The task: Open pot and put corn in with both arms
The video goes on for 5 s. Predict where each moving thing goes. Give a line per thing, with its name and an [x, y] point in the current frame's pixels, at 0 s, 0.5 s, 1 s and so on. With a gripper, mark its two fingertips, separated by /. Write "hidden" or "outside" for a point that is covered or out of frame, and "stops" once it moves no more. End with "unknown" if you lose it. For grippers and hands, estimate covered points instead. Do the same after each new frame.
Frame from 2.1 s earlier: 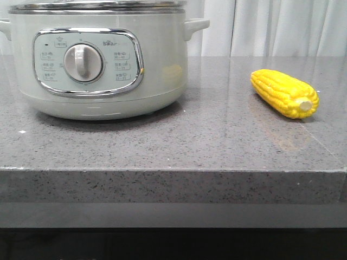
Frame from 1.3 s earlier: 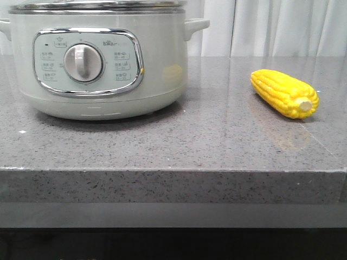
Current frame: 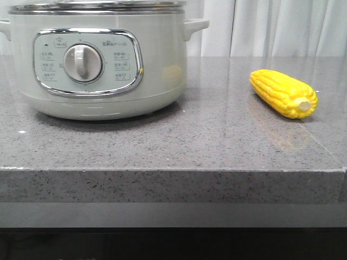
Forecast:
robot's right gripper: outside outside outside outside outside outside outside outside outside outside [341, 38]/outside

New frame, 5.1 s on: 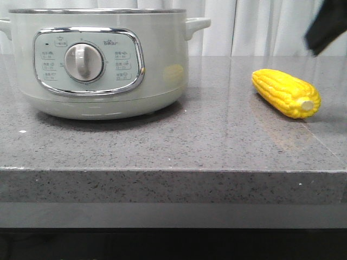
yellow corn cob: [285, 93] [286, 92] [286, 92] hidden [120, 8] hidden hidden hidden hidden hidden hidden
robot's right gripper: [317, 45]/outside [272, 79]/[303, 83] [273, 45]/[292, 48] outside [121, 6]/[143, 10] outside/[142, 2] outside outside outside outside outside

